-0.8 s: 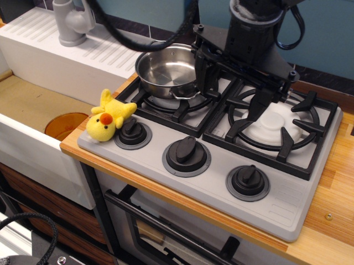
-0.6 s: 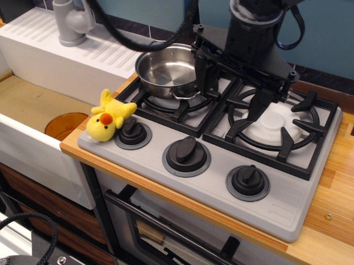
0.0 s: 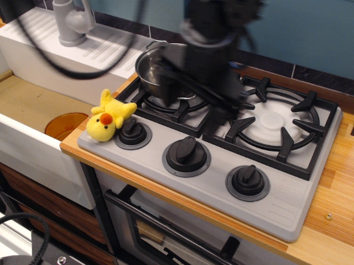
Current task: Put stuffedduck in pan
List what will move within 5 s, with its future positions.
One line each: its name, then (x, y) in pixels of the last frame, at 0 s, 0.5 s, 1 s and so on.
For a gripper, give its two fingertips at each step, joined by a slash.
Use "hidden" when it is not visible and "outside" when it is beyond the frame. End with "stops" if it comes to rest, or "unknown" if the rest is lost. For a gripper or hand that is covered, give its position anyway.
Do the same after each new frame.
yellow stuffed duck: (109, 116) (109, 116) (109, 116) (109, 116) (106, 119) (104, 120) (103, 122) (101, 119) (122, 83) (152, 50) (163, 55)
black robot gripper: (166, 105)/(208, 135) (116, 100)/(150, 130) (103, 94)/(132, 123) (100, 93)/(124, 116) (98, 109)/(116, 131) (101, 111)/(115, 131) (102, 113)/(113, 129) (104, 110)/(112, 124) (123, 74)/(131, 88) (153, 42)/(161, 54) (157, 34)/(176, 53)

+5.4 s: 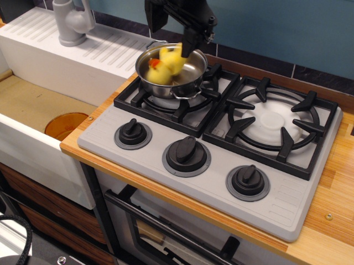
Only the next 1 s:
black robot gripper: (154, 32)/(184, 57) (165, 39)/(200, 68) (174, 41)/(212, 70)

